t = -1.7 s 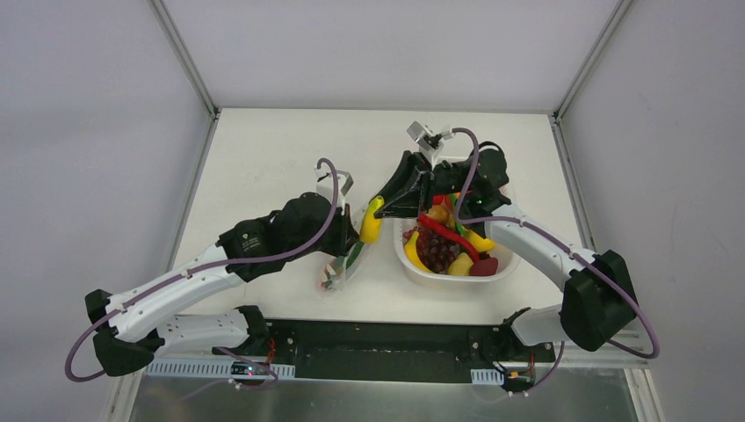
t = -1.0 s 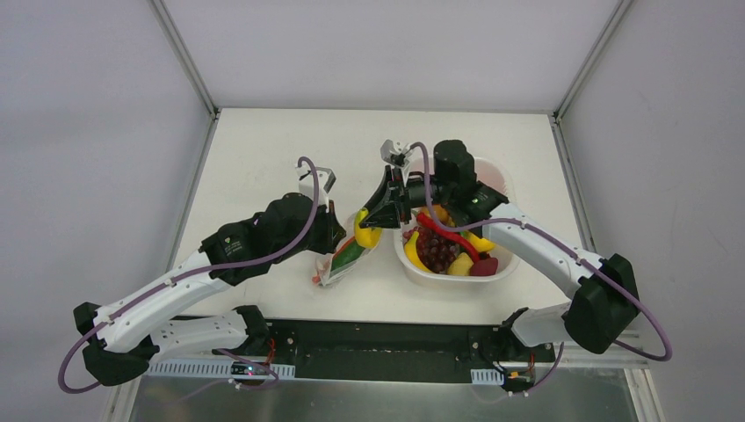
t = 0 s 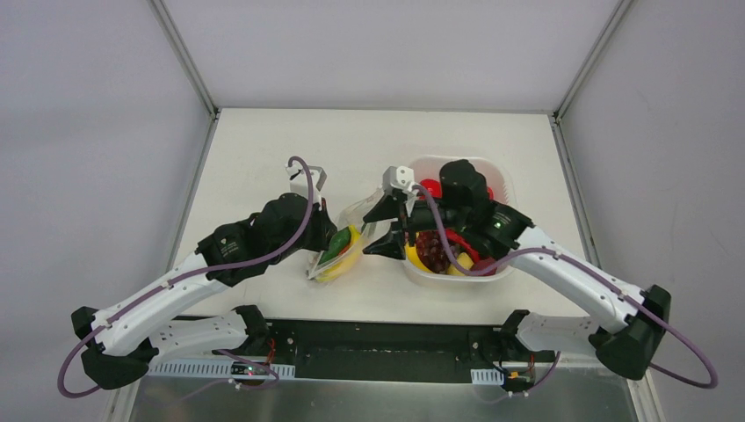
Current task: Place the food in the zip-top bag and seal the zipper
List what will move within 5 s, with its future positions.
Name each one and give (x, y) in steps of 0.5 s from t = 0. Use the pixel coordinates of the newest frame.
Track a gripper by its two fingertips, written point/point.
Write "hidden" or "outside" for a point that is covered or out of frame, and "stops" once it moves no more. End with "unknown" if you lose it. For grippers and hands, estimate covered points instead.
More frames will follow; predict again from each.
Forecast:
clear zip-top bag: (343, 239) (334, 237) (324, 234) (315, 232) (317, 233) stops
yellow banana: (342, 258) (333, 251) (325, 245) (316, 239) (318, 243) (321, 246) stops
robot's left gripper: (336, 227)/(336, 227) (337, 227)/(337, 227) (324, 217)/(324, 217) (308, 209)/(309, 209) (326, 225)/(327, 225) (334, 226)/(335, 226) stops
robot's right gripper: (363, 249)/(363, 220) (404, 194)/(425, 183) (431, 198)/(453, 201) (434, 194)/(458, 201) (460, 186)/(487, 198) (469, 183)/(496, 199) (476, 188)/(500, 205) (475, 190)/(499, 205) (453, 186)/(480, 197) (440, 188)/(458, 193) (439, 197)/(442, 198)

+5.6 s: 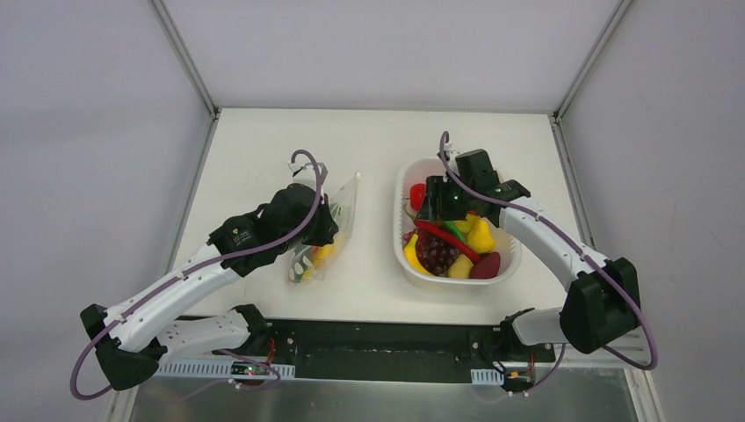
orange: hidden (448, 199) (449, 201) (450, 202) (455, 196) (452, 191) (443, 187) (429, 184) (396, 193) (349, 210) (338, 235)
robot's right gripper: (419, 216)/(434, 215) (440, 181)/(464, 189) (440, 187)/(462, 196) (444, 190)/(455, 195) (448, 181)/(460, 187) (459, 172)/(471, 179) (442, 178)/(451, 185) (432, 177)/(439, 184) (368, 194)/(374, 197) (341, 206)/(351, 208) (334, 210)/(351, 208)

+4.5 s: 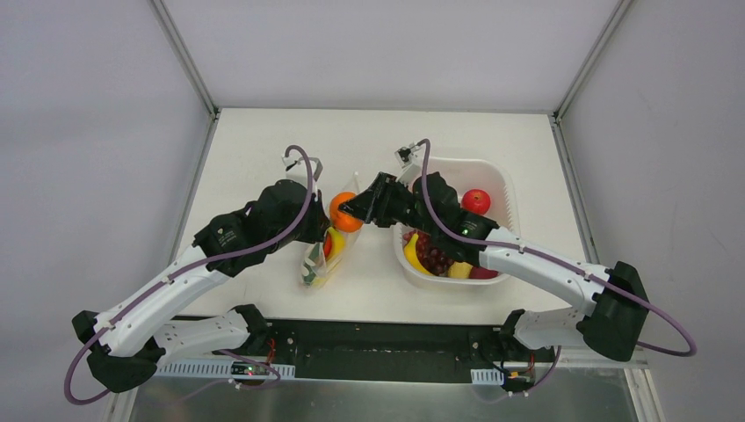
orange: (346, 211) (338, 236) (334, 247) stops
red-yellow apple: hidden hidden hidden hidden (423, 196) (423, 196) (424, 196) (424, 196) (424, 193) (431, 183) (435, 184)
robot's right gripper: (342, 205)/(352, 207) (334, 211)/(351, 209) (361, 201)/(379, 194) (411, 183)/(438, 185) (411, 201)/(426, 204) (429, 192)/(453, 201) (418, 186)/(443, 193) (413, 196)/(439, 202) (417, 196)/(439, 199) (424, 186)/(447, 191) (428, 188)/(449, 194)

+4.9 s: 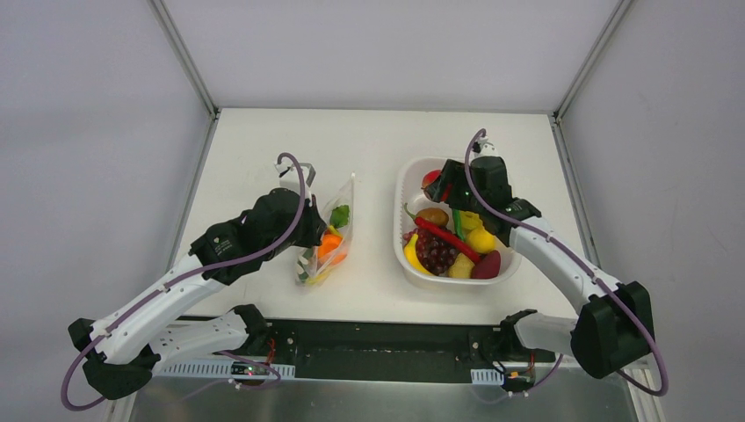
yellow banana: (327, 251) (327, 251) (327, 251) (327, 251) (328, 252) (328, 252) (327, 255) (326, 255) (328, 257) (335, 265) (326, 265)
orange: (331, 248) (331, 248) (331, 248) (331, 248) (333, 247) (333, 248) (332, 250) (330, 253) (329, 256) (327, 264) (320, 263)
red-yellow apple: (435, 184) (431, 183) (404, 189) (366, 203) (349, 210) (348, 211) (338, 233) (336, 228) (337, 229) (337, 233) (331, 235)
robot's left gripper: (326, 224)/(326, 224) (325, 223)/(325, 223) (325, 223)/(326, 224) (326, 224)/(326, 224) (325, 223)/(326, 223) (325, 223)/(326, 223) (325, 223)/(326, 223) (322, 223)/(322, 223) (319, 223)/(319, 223) (293, 201)/(294, 201) (301, 213)/(301, 213)
robot's right gripper: (428, 189)/(449, 194) (423, 186)/(442, 192) (400, 195)/(414, 197) (354, 214)/(368, 209) (345, 220)/(365, 213) (345, 223)/(366, 212) (343, 222)/(369, 210) (356, 215)/(382, 205) (353, 223)/(357, 222) (335, 221)/(335, 221) (336, 226)/(336, 226)

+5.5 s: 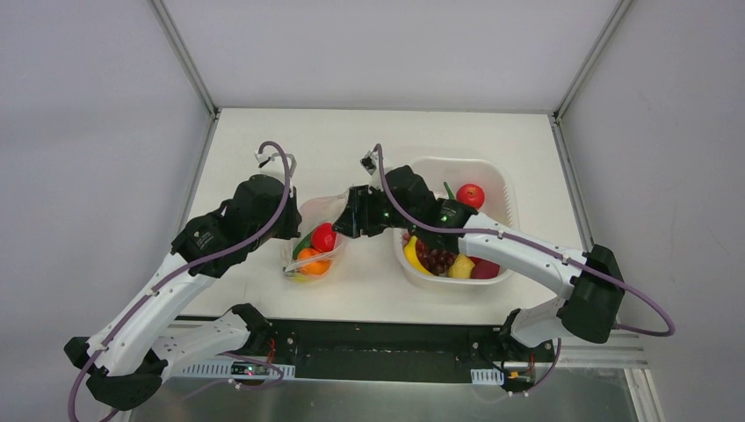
red tomato: (470, 196) (470, 196) (470, 196) (470, 196) (469, 197) (467, 196) (464, 194) (457, 186) (443, 184) (391, 199) (333, 222)
robot's right gripper: (333, 227)/(346, 223) (368, 205)/(391, 199) (457, 181)/(485, 193) (458, 192)/(486, 204) (461, 189)/(487, 199) (454, 191)/(480, 200) (451, 192)/(474, 199) (451, 180)/(474, 188) (437, 181)/(456, 189) (381, 204)/(396, 202) (326, 234)/(347, 219)

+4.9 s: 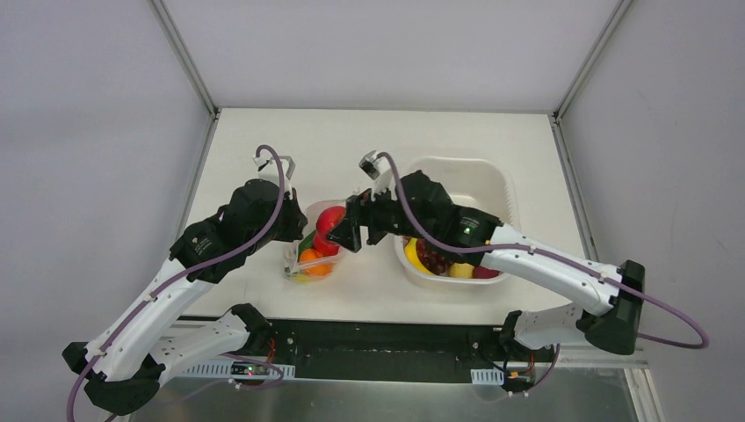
red tomato: (333, 223) (334, 221) (332, 216) (330, 213) (325, 221) (318, 236) (314, 248) (318, 250) stops
robot's left gripper: (306, 218)/(306, 218) (305, 217)/(305, 217) (300, 216)/(301, 216) (300, 216)/(301, 216) (300, 216)/(300, 216) (287, 213)/(287, 213) (277, 216)/(277, 216) (297, 218)/(297, 218) (306, 220)/(306, 220) stops
robot's right gripper: (329, 233)/(348, 218) (327, 228)/(351, 212) (326, 227)/(349, 211) (326, 224)/(348, 207) (316, 234)/(342, 215) (331, 230)/(357, 208) (390, 198)/(421, 193) (442, 187)/(468, 193) (439, 205)/(459, 210) (423, 212)/(448, 219) (419, 199)/(443, 207)

